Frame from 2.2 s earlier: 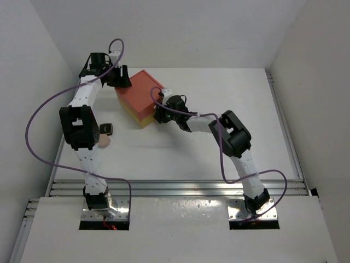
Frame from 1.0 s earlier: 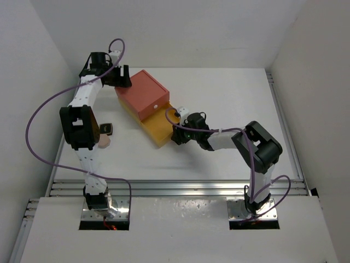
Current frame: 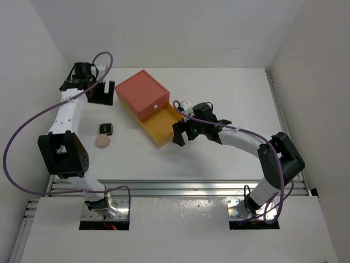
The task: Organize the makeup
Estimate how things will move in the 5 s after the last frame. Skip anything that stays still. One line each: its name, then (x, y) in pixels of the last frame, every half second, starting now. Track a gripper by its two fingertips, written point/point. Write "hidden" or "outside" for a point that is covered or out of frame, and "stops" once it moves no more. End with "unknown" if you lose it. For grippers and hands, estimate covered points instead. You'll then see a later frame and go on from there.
black square compact: (106, 129) (106, 129) (106, 129) (106, 131) hidden hidden (167, 124) stops
round black-lidded jar: hidden hidden hidden hidden (195, 119) (195, 119) (195, 119) (195, 119) (196, 119) (197, 115) (181, 105)
robot's left gripper: (95, 101)/(113, 103) (99, 130)/(116, 130) (103, 130)/(114, 129) (101, 113)/(113, 115) (157, 94)/(166, 103) (164, 112)/(173, 119) (163, 115)/(175, 125) (167, 107)/(180, 116) (162, 102)/(174, 112) (113, 99)/(130, 108) (92, 138)/(109, 143)
robot's right gripper: (173, 141)/(186, 130) (177, 138)/(191, 129) (178, 138)/(191, 131) (181, 136)/(194, 129) (196, 125)/(211, 121) (202, 124)/(218, 122) (197, 121)/(213, 119) (193, 113)/(207, 113) (191, 118)/(202, 118) (198, 115)/(209, 115) (169, 103)/(179, 99)

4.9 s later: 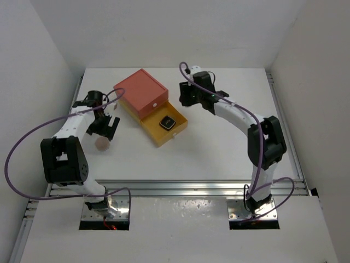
round pink powder puff: (102, 144) (102, 144) (102, 144) (103, 144) (104, 141) hidden hidden hidden hidden (151, 117) (151, 117)
round black-lidded jar: (186, 101) (159, 124) (160, 132) stops
robot's left gripper: (93, 134)/(110, 140) (94, 141)/(111, 145) (95, 145)/(112, 148) (96, 145)/(113, 149) (100, 146)/(112, 148) (108, 112)/(118, 118) (155, 109)/(161, 119) (156, 115)/(164, 123) (157, 111)/(169, 121) (161, 102)/(172, 111) (134, 72)/(149, 79)
robot's right gripper: (180, 100)/(191, 96) (152, 125)/(160, 119) (156, 135)/(163, 130) (153, 132)/(163, 126) (152, 127)/(162, 120) (165, 112)/(177, 105) (181, 113)/(194, 109) (188, 115)/(202, 111) (187, 117)/(200, 113) (188, 125)/(193, 123) (176, 136)/(182, 132)

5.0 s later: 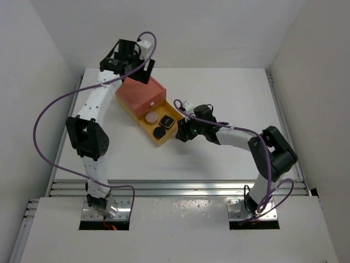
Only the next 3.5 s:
yellow drawer: (157, 122) (156, 120) (146, 109) (140, 102) stops
black square compact: (167, 122) (166, 121) (157, 111) hidden hidden hidden hidden hidden
round black-lidded jar: (159, 132) (159, 131) (149, 120) hidden hidden hidden hidden hidden
robot's left gripper: (134, 72)/(149, 78) (121, 79)/(135, 82) (123, 80)/(136, 83) (125, 80)/(137, 83) (125, 79)/(138, 83) (122, 79)/(137, 83) (101, 72)/(119, 76) (69, 100)/(88, 99)
robot's right gripper: (176, 136)/(182, 132) (171, 134)/(177, 132) (161, 122)/(167, 120) (154, 115)/(160, 114) (150, 114)/(156, 113) (168, 122)/(175, 121) (218, 116)/(236, 117) (235, 121)/(254, 123)

